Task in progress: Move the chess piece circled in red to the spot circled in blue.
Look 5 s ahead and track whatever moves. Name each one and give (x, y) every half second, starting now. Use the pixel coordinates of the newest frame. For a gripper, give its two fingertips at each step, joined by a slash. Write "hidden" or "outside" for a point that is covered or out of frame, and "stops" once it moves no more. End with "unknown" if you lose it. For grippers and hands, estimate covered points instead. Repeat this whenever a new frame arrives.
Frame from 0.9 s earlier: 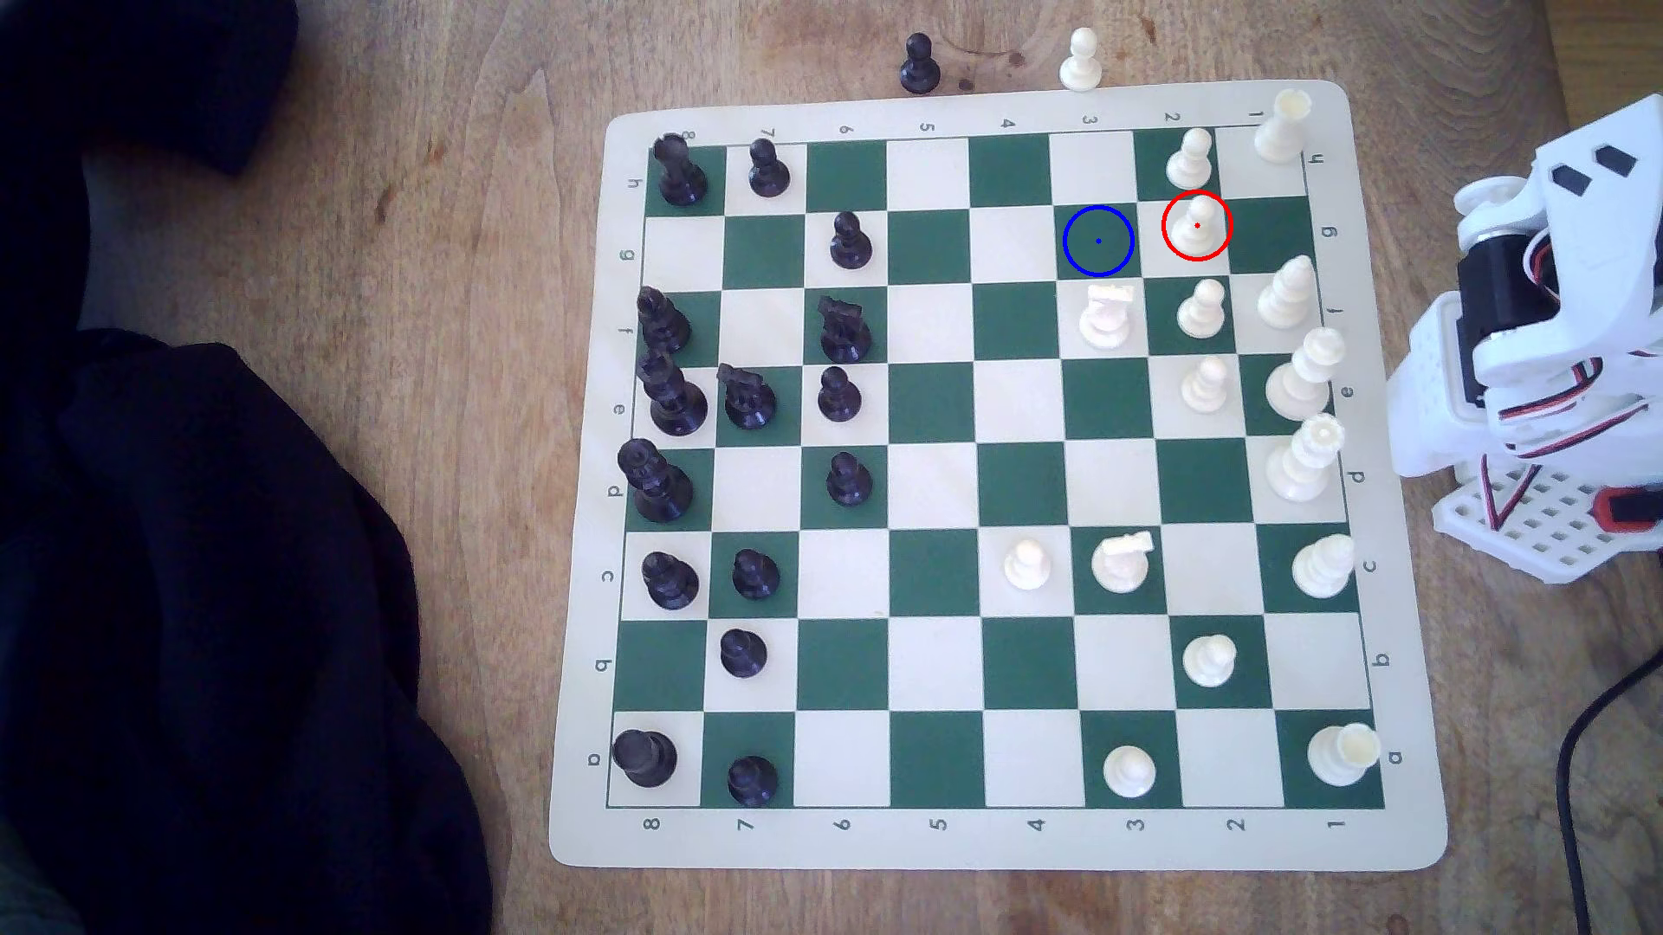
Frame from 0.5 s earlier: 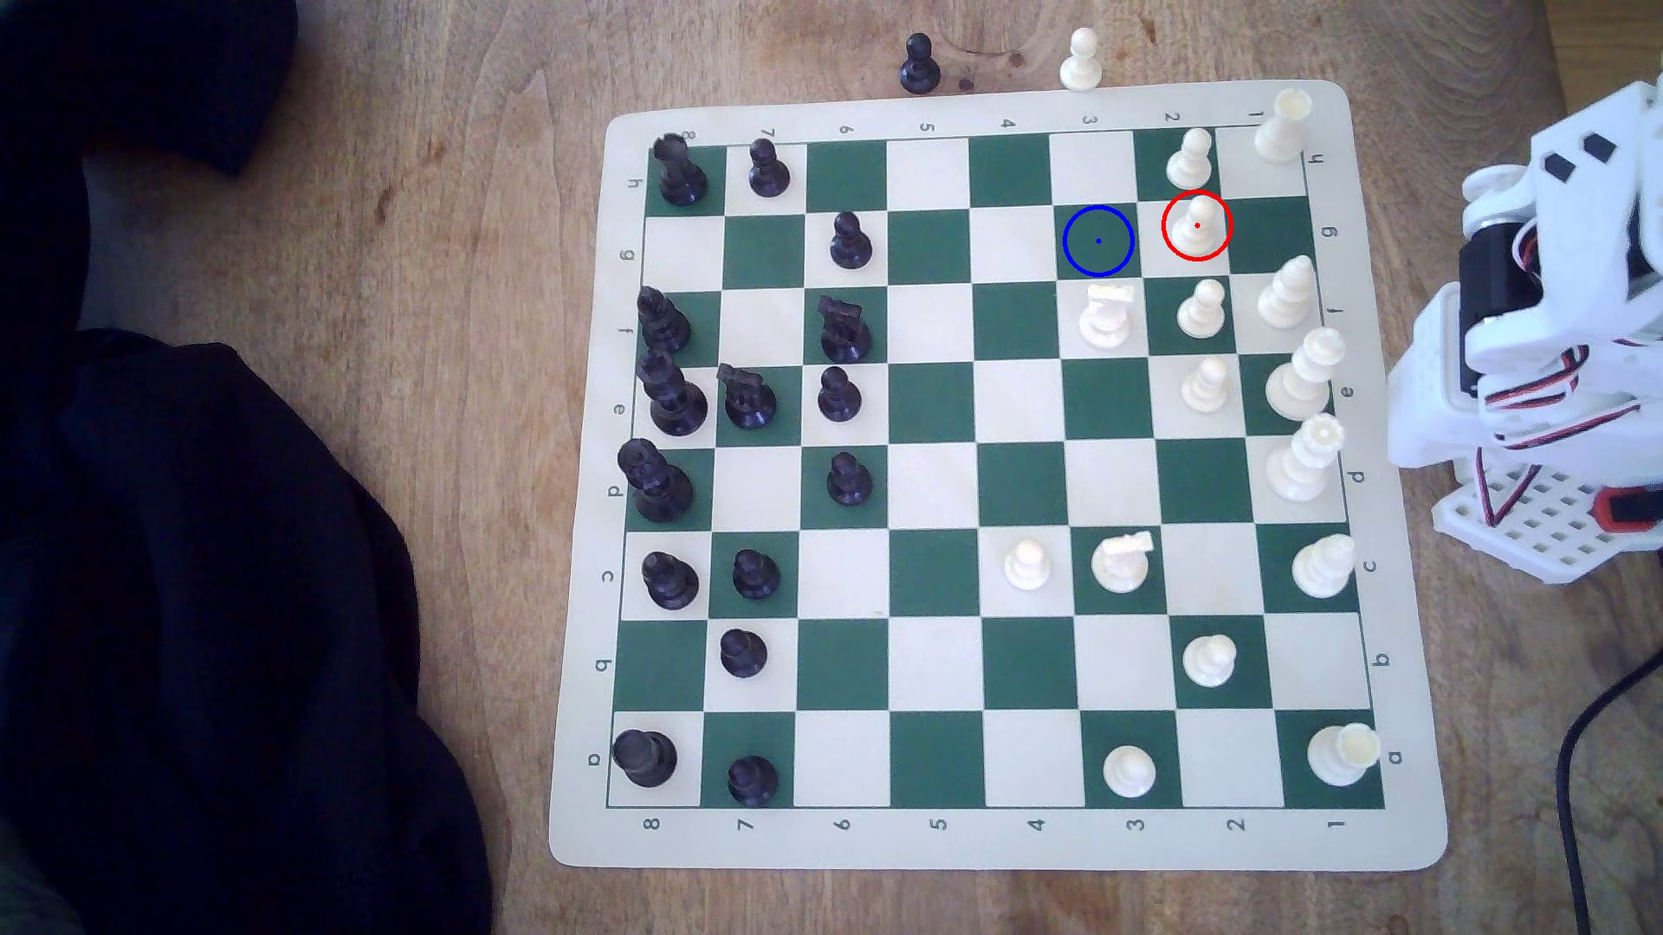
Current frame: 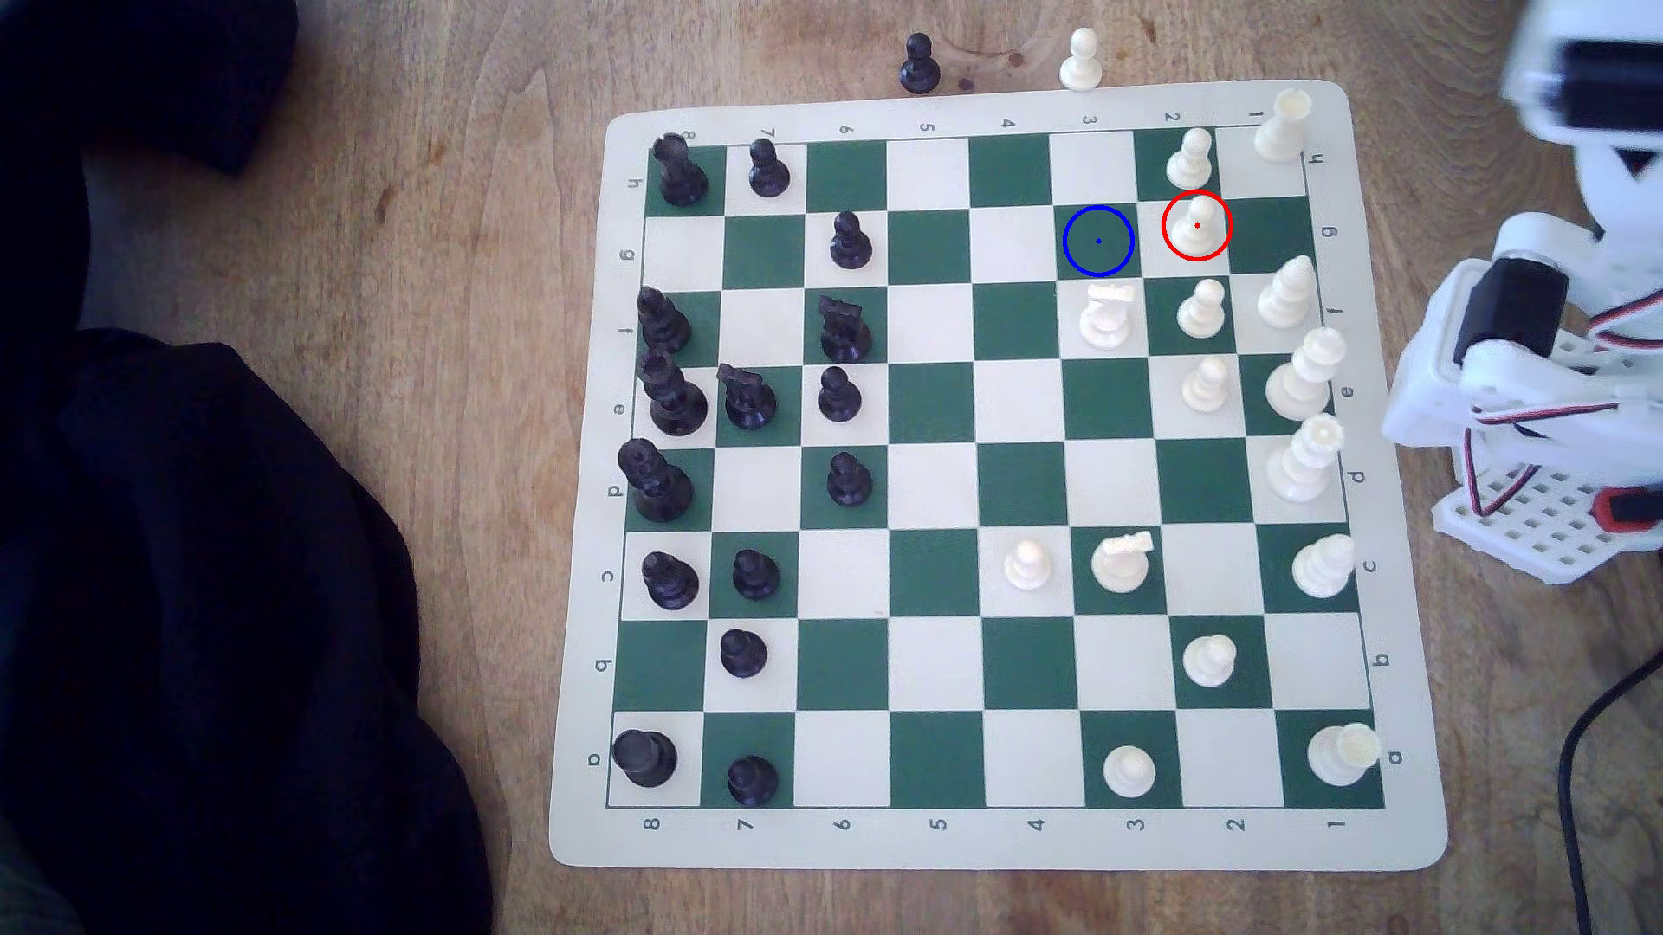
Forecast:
white pawn: (1198, 223) (1198, 223) (1198, 223) (1198, 223) (1198, 223) (1198, 223) (1198, 223) (1200, 214) (1203, 205) (1131, 217) (1104, 232)
gripper: outside outside (1205, 154)/(1216, 144) (1200, 202)/(1229, 177) (1200, 234)/(1230, 207) (1182, 227)/(1212, 200) (1167, 222)/(1192, 200) (1168, 221)/(1179, 211) (1188, 206)/(1199, 195) (1111, 229)/(1119, 216) (1077, 236)/(1085, 224)

